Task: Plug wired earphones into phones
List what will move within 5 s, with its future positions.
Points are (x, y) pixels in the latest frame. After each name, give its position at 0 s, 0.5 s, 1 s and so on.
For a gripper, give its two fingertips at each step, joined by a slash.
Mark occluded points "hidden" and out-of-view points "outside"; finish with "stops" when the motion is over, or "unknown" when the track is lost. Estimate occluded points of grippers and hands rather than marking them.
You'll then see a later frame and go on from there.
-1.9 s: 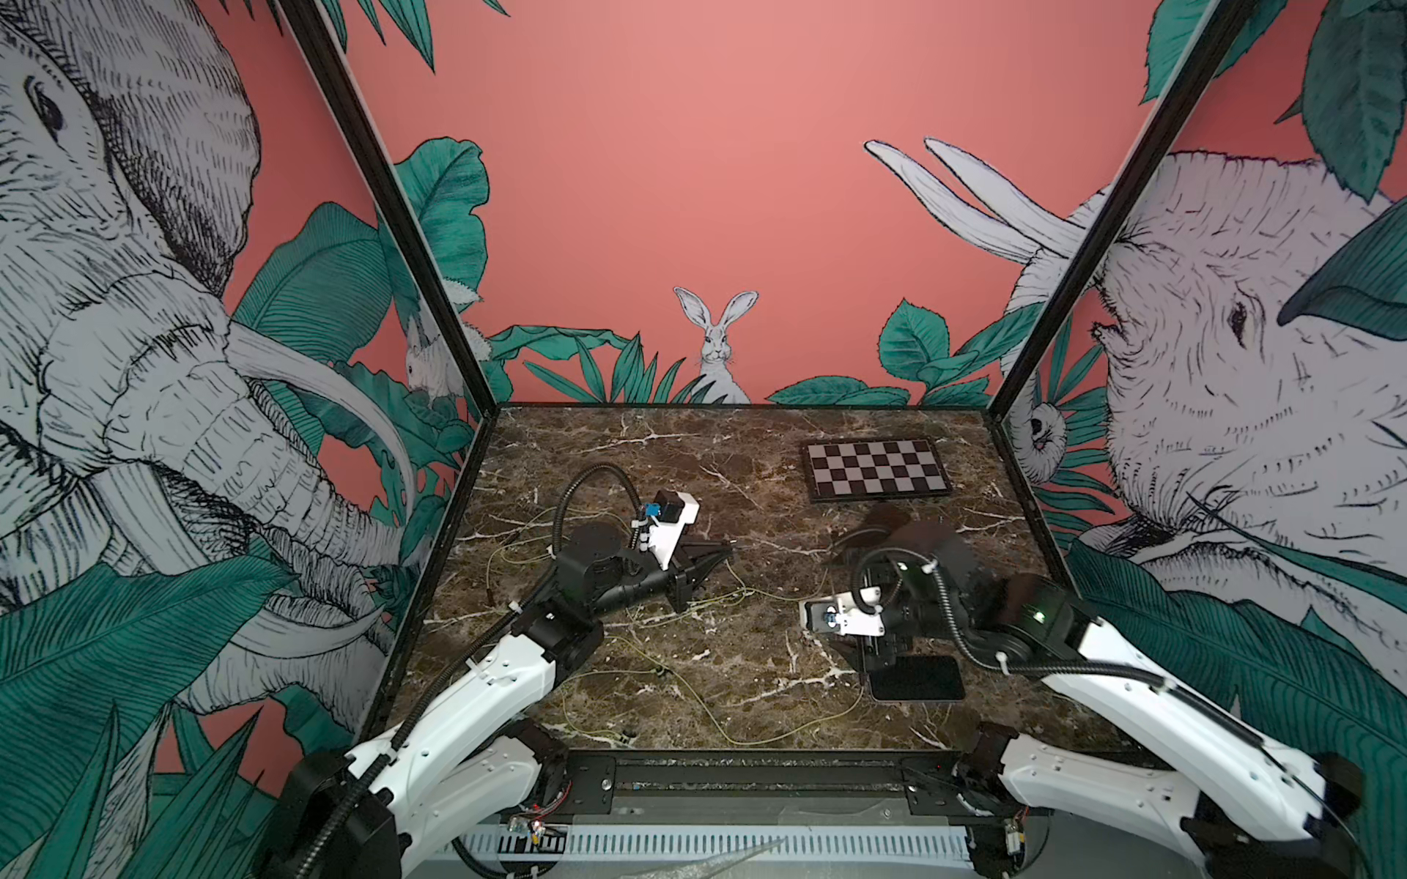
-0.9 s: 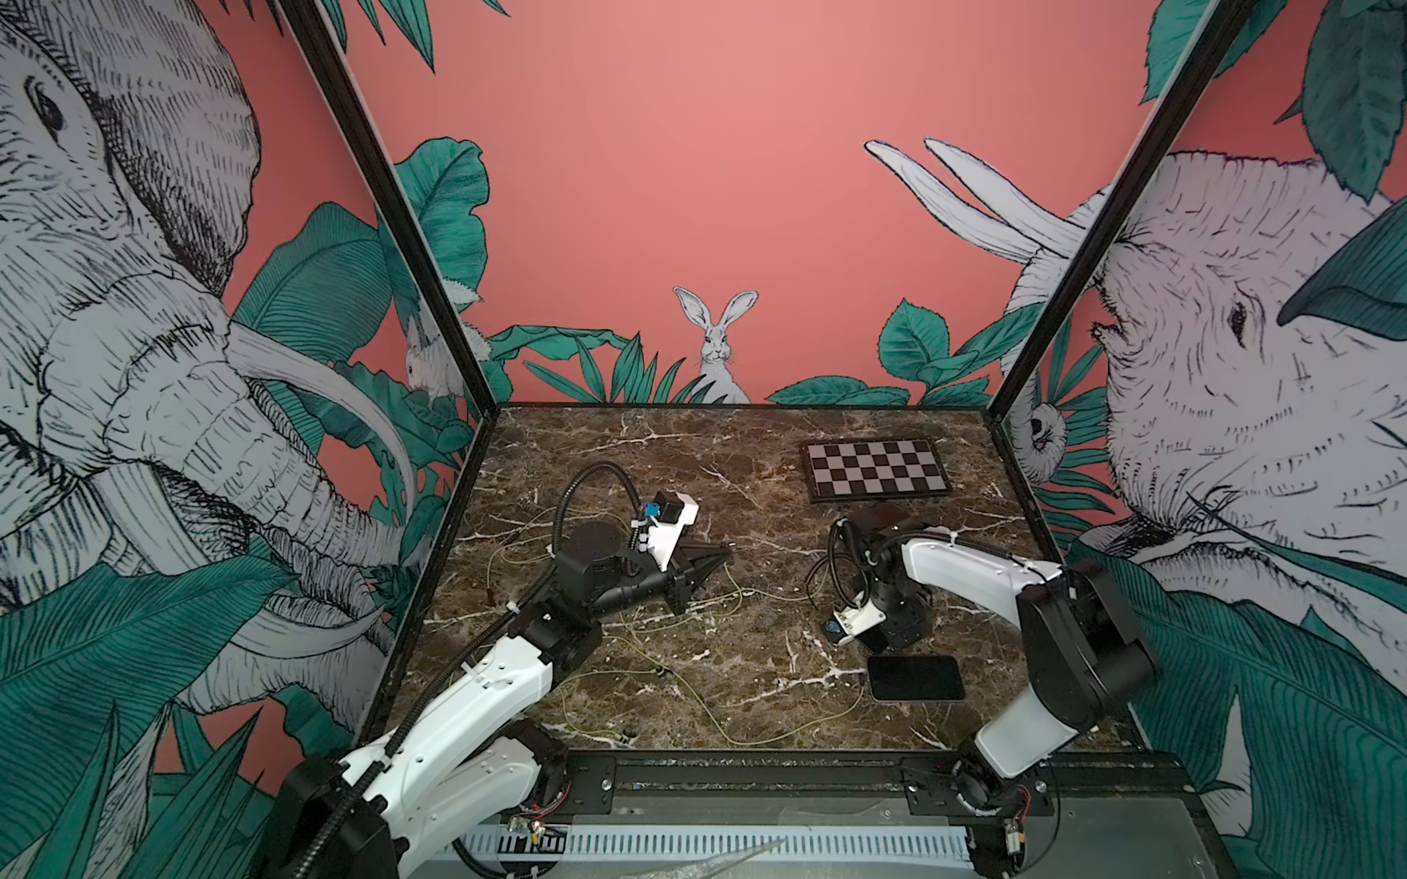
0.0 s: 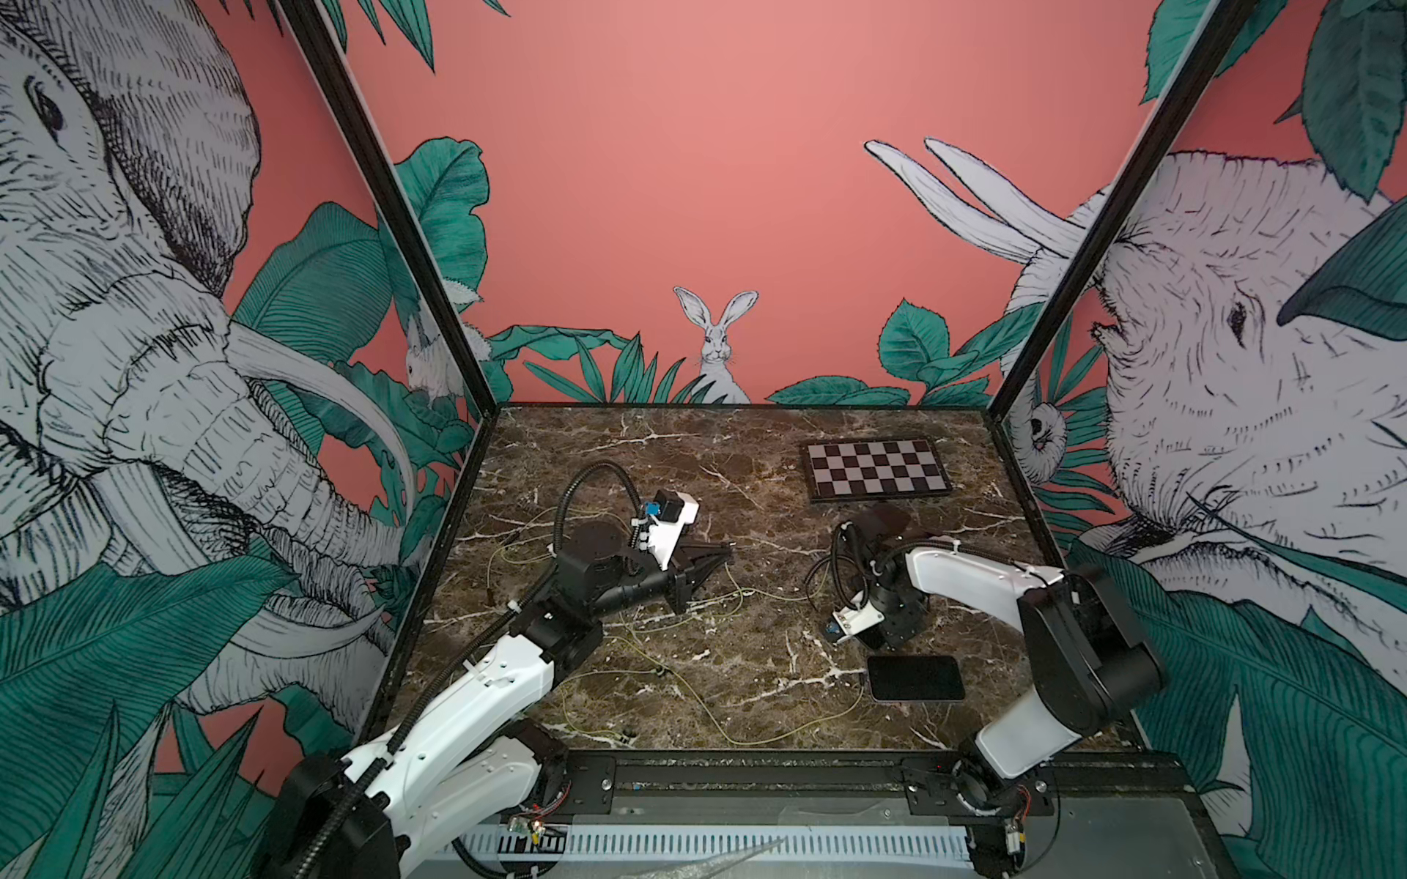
black smartphone: (893, 624) (893, 624) (889, 624) (886, 617) (856, 589) (826, 576) (811, 571) stops
left gripper: (730, 545)/(730, 549) (730, 545)/(730, 549) (730, 545)/(730, 549) (730, 545)/(730, 549) (739, 547)/(739, 551) (754, 565)/(752, 570) stops
right gripper: (895, 646)/(888, 607) (895, 646)/(888, 607) (892, 644)/(885, 605) (890, 639)/(886, 600) (860, 616)/(863, 576) (828, 607)/(837, 566) (813, 604)/(824, 563) stops

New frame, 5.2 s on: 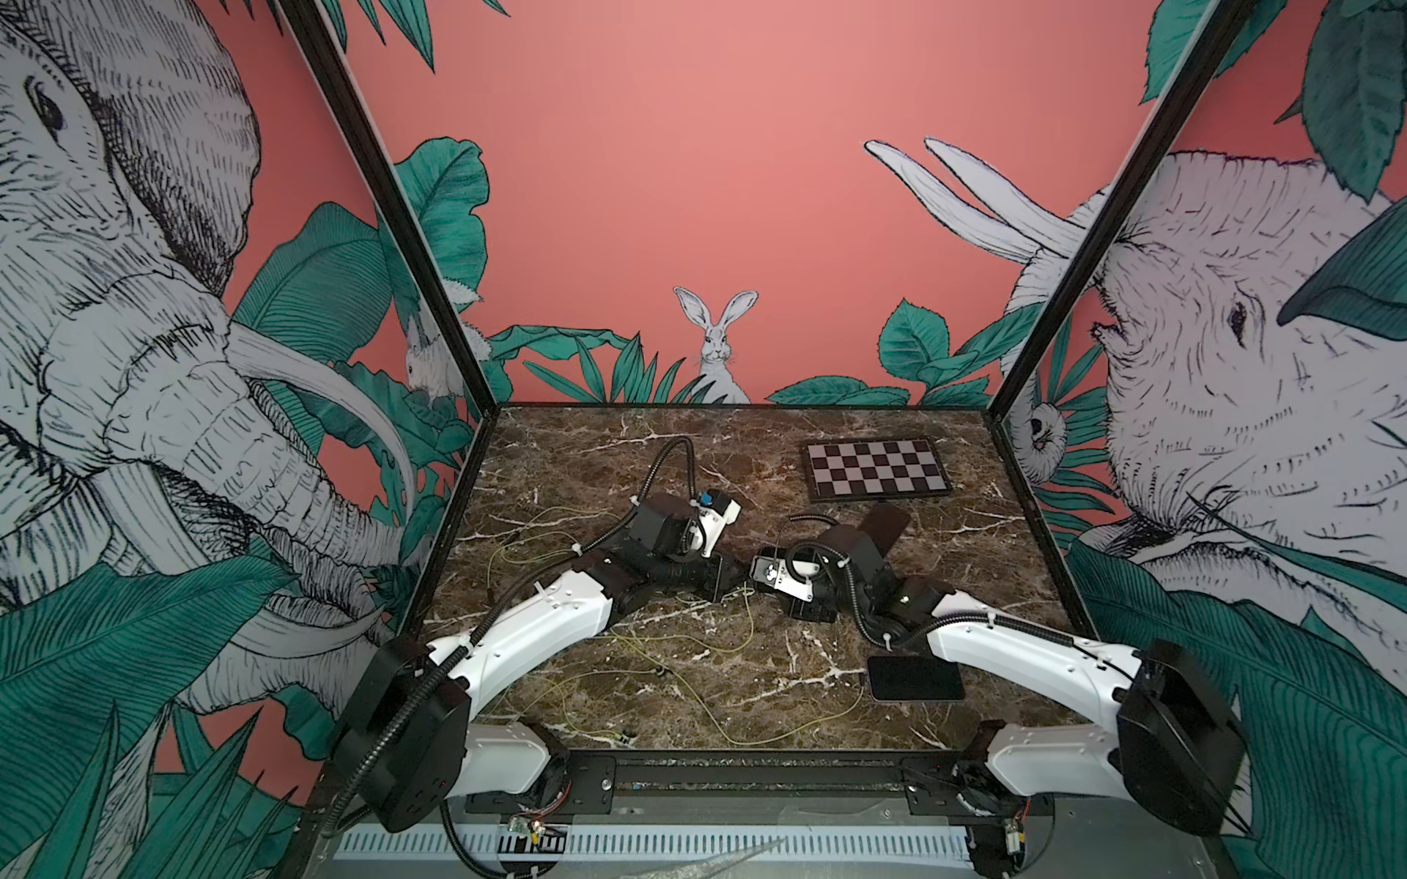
black smartphone: (802, 576) (802, 574) (802, 574) (800, 574) (799, 573) (802, 571) (803, 572) (805, 574) (816, 576) (864, 595) (895, 613)
green wired earphones: (682, 642) (682, 642) (682, 642) (682, 642) (682, 642) (682, 642) (682, 642) (682, 642) (686, 642) (706, 646) (719, 648)
left gripper: (750, 569)/(747, 574) (750, 569)/(747, 574) (750, 569)/(747, 574) (750, 571)/(747, 575) (748, 570)/(745, 575) (749, 562)/(745, 571) (748, 559)/(743, 570) (750, 563)/(745, 571) (736, 545)/(732, 554) (714, 538)/(709, 547) (710, 538)/(706, 547)
right gripper: (805, 609)/(816, 565) (805, 607)/(816, 563) (805, 607)/(816, 563) (803, 608)/(814, 564) (801, 608)/(812, 564) (805, 604)/(816, 560) (805, 605)/(816, 561) (807, 607)/(818, 563) (818, 611)/(827, 567) (868, 620)/(870, 581) (899, 635)/(897, 596)

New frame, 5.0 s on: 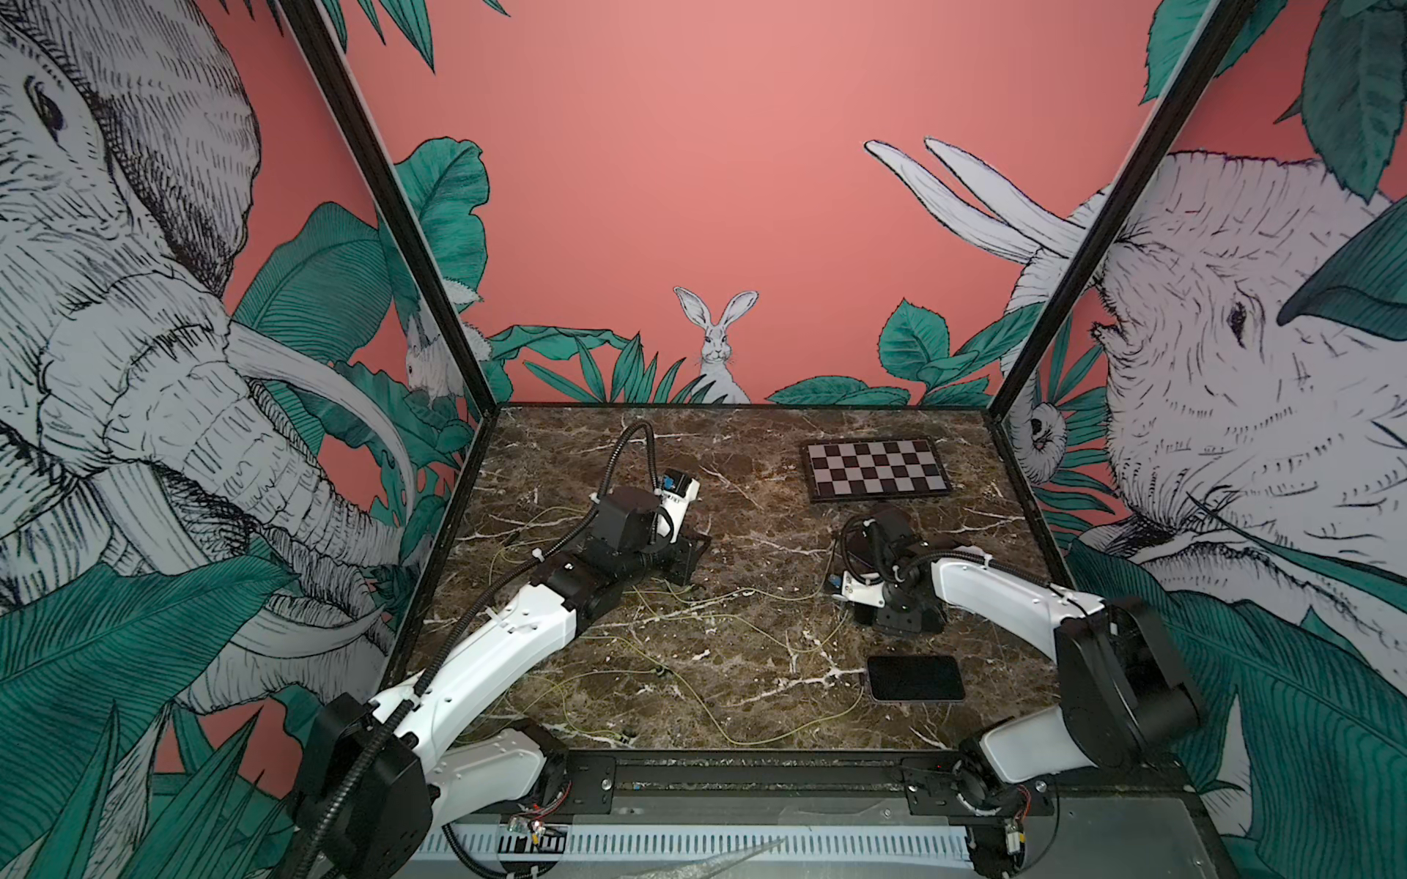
right gripper: (899, 635)/(897, 596) (891, 621)/(887, 582) (858, 559)/(844, 538) (861, 561)/(836, 535) (855, 557)/(837, 537) (849, 553)/(835, 539) (839, 546)/(833, 541) (836, 542)/(831, 537) (802, 520)/(799, 514) (723, 472)/(723, 468) (714, 499)/(714, 492)

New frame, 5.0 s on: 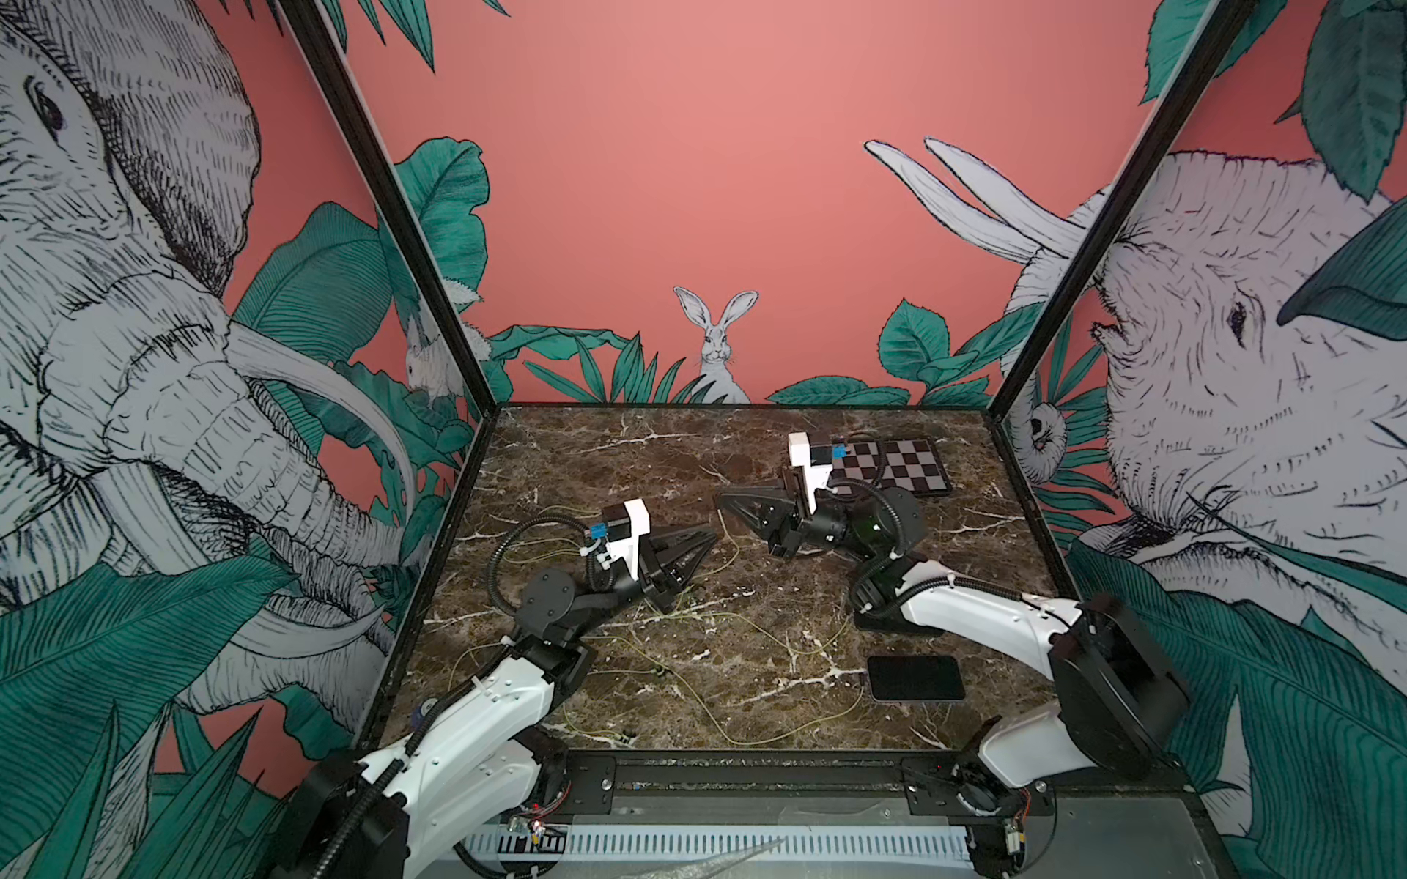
right gripper: (714, 499)/(714, 492) (706, 523)/(706, 516) (710, 523)/(710, 516) (710, 529)/(709, 520) (714, 539)/(710, 526) (765, 579)/(763, 563) (873, 621)/(866, 589) (910, 596)/(895, 563) (900, 578)/(879, 544) (897, 560)/(871, 529) (899, 558)/(873, 525)

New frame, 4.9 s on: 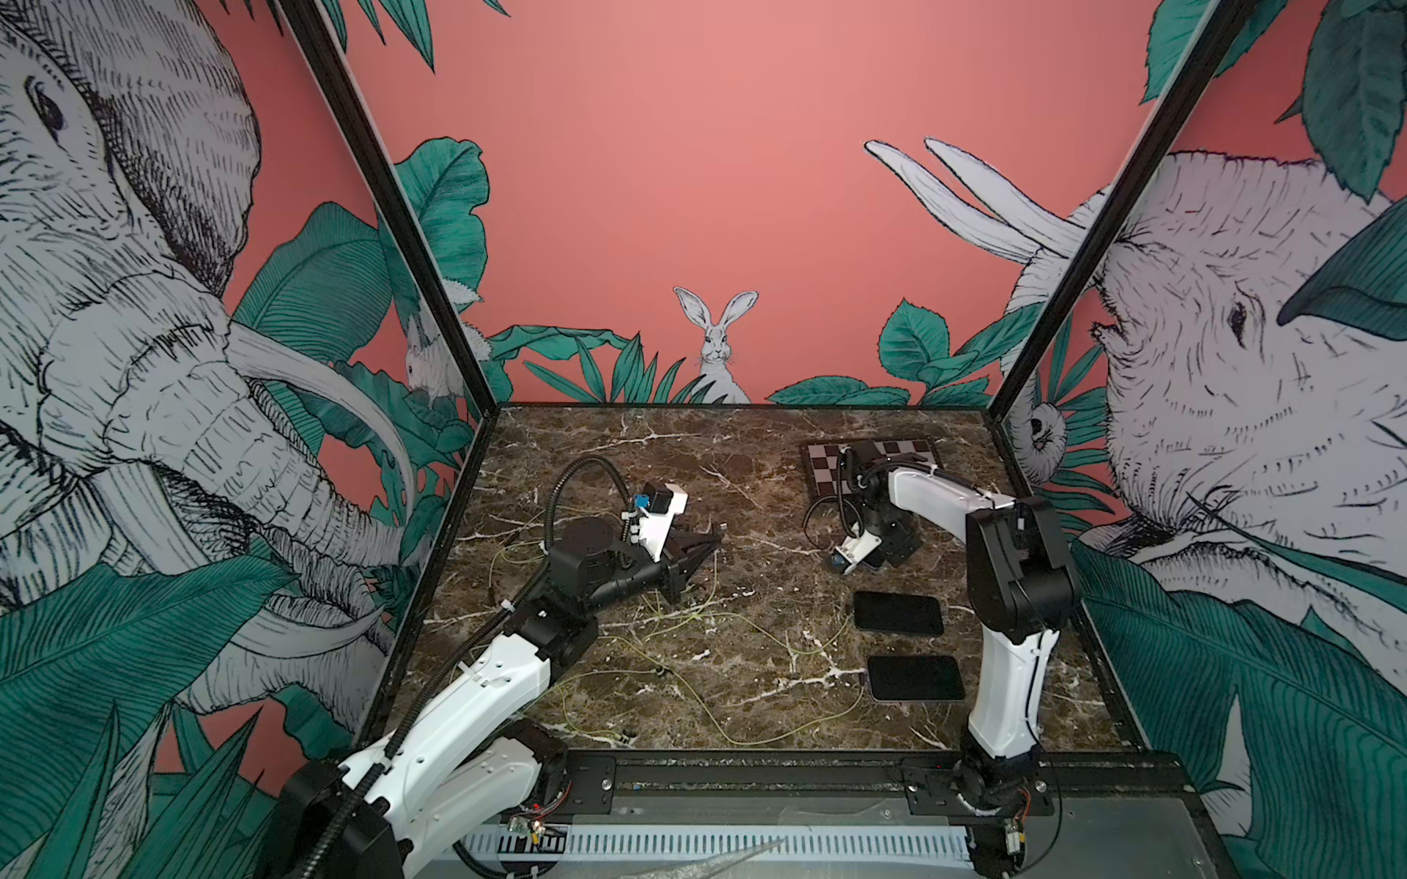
right gripper: (899, 558)/(873, 525) (898, 558)/(872, 525) (890, 559)/(866, 526) (868, 561)/(852, 528) (870, 562)/(854, 528) (896, 557)/(876, 522) (899, 551)/(879, 519) (899, 550)/(879, 519) (899, 555)/(881, 523) stops

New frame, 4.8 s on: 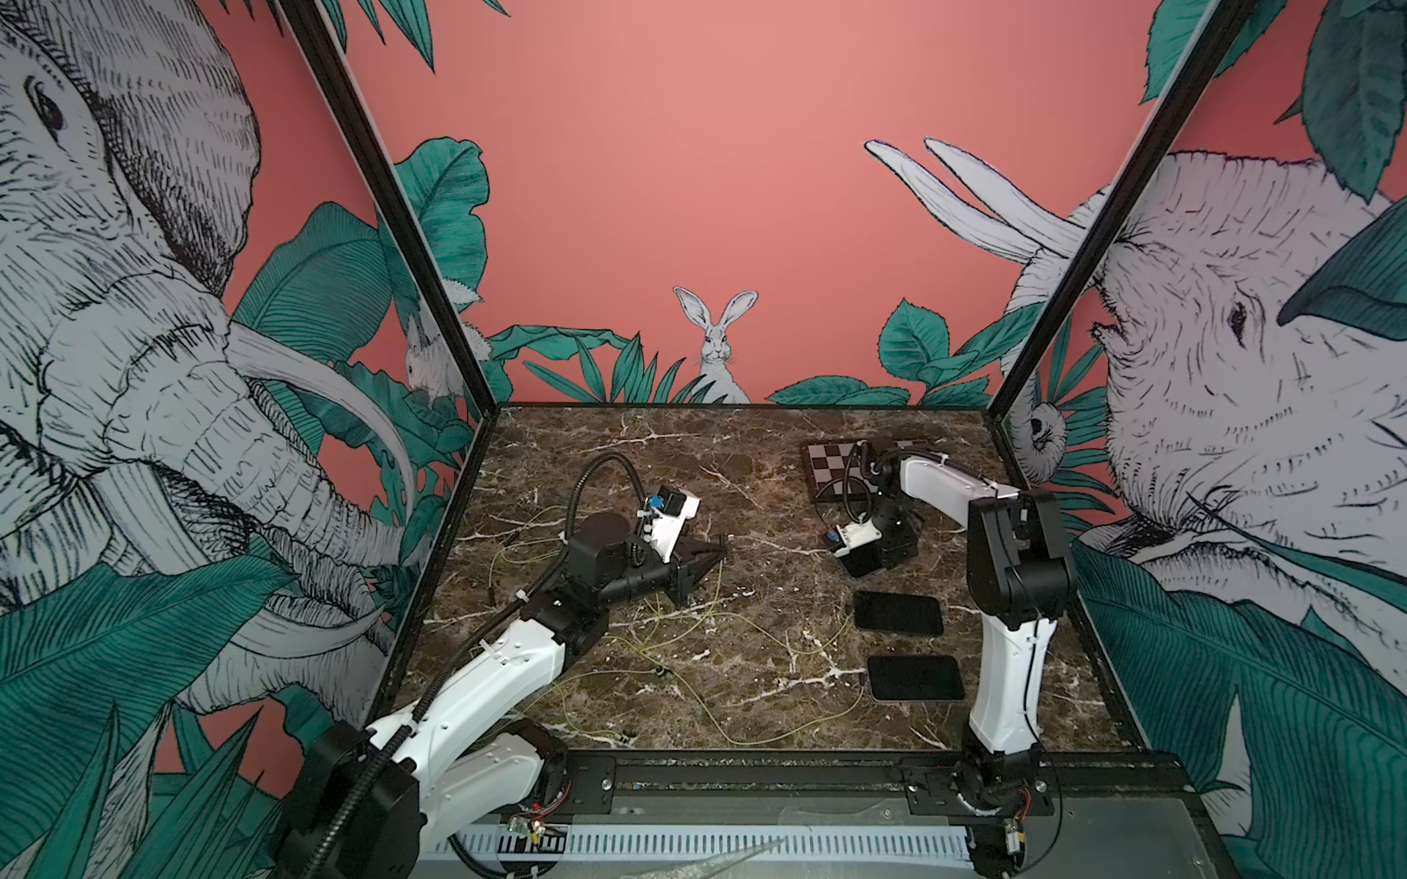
black smartphone: (877, 549) (861, 547) (845, 546) (837, 549) (834, 549) (833, 549) (835, 549) (835, 542) (811, 529) (785, 523) (785, 523)
right gripper: (897, 563)/(882, 530) (885, 564)/(876, 528) (872, 566)/(867, 529) (864, 567)/(857, 530) (857, 567)/(851, 530) (854, 567)/(847, 530) (854, 567)/(848, 530) (857, 561)/(854, 525) (833, 558)/(838, 518) (805, 554)/(811, 512) (805, 556)/(811, 512)

